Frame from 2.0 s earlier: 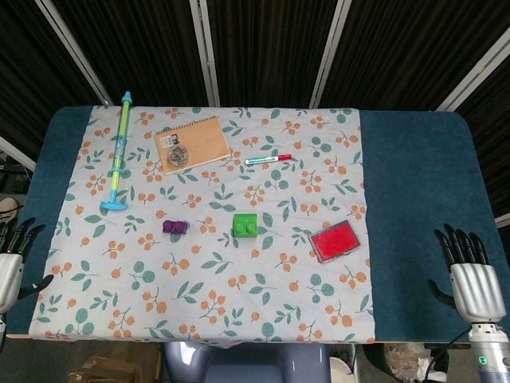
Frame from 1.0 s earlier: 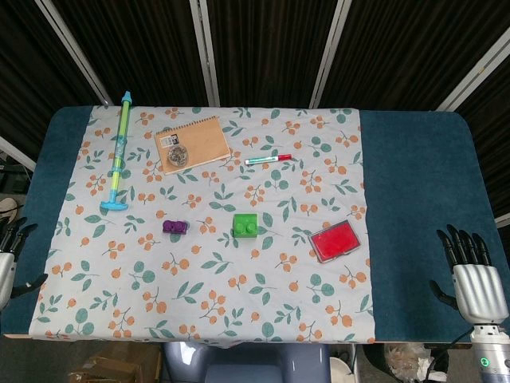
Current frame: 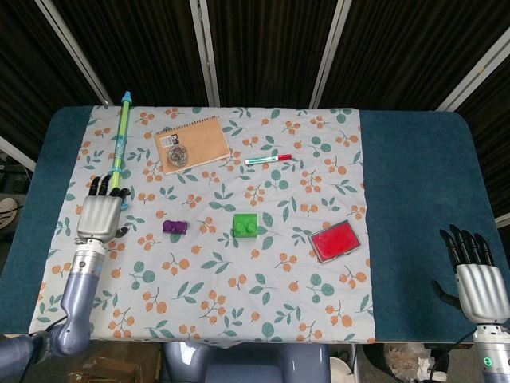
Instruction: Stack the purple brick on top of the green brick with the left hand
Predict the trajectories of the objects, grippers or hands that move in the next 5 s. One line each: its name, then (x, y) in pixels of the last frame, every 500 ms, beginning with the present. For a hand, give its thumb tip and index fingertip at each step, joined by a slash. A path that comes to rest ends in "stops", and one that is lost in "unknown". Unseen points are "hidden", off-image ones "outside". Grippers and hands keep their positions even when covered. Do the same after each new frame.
purple brick: (175, 227) (175, 227) (175, 227) (175, 227) (175, 227) hidden hidden hidden hidden (185, 223) hidden
left robot hand: (127, 229)/(128, 191) (149, 236)/(156, 201) (164, 238)/(171, 205) (173, 239)/(179, 209) (177, 237)/(185, 211) (178, 236)/(186, 215) (178, 234)/(185, 217) (178, 234)/(185, 217) (178, 234)/(185, 217) (186, 228)/(194, 207) (210, 217)/(218, 193)

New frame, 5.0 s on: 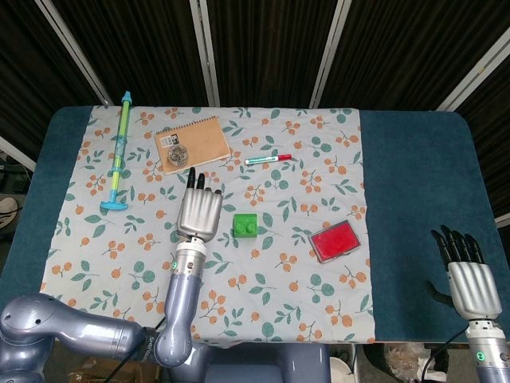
left robot hand: (210, 217)/(218, 193) (226, 218)/(233, 195) (241, 223)/(248, 203) (249, 227)/(256, 207) (250, 231)/(258, 211) (250, 230)/(258, 211) (250, 229)/(258, 210) (248, 230)/(255, 213) (242, 227)/(250, 210) (238, 225)/(246, 209) (238, 227)/(244, 206)

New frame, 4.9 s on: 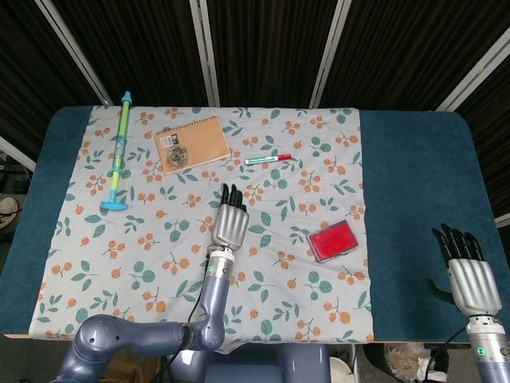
left robot hand: (237, 227)/(244, 207) (237, 228)/(245, 203) (228, 222)/(239, 190) (228, 225)/(241, 194) (227, 229)/(240, 199) (226, 230)/(237, 201) (228, 231)/(239, 200) (226, 231)/(237, 199) (235, 232)/(248, 200) (208, 239)/(223, 200) (129, 262)/(141, 216)
right robot hand: (427, 279)/(433, 229) (427, 279)/(433, 229) (425, 280)/(430, 229) (424, 280)/(429, 229) (425, 280)/(430, 229) (425, 280)/(430, 230) (426, 280)/(431, 230) (426, 281)/(432, 230) (425, 282)/(429, 230) (423, 282)/(427, 231) (417, 284)/(421, 233)

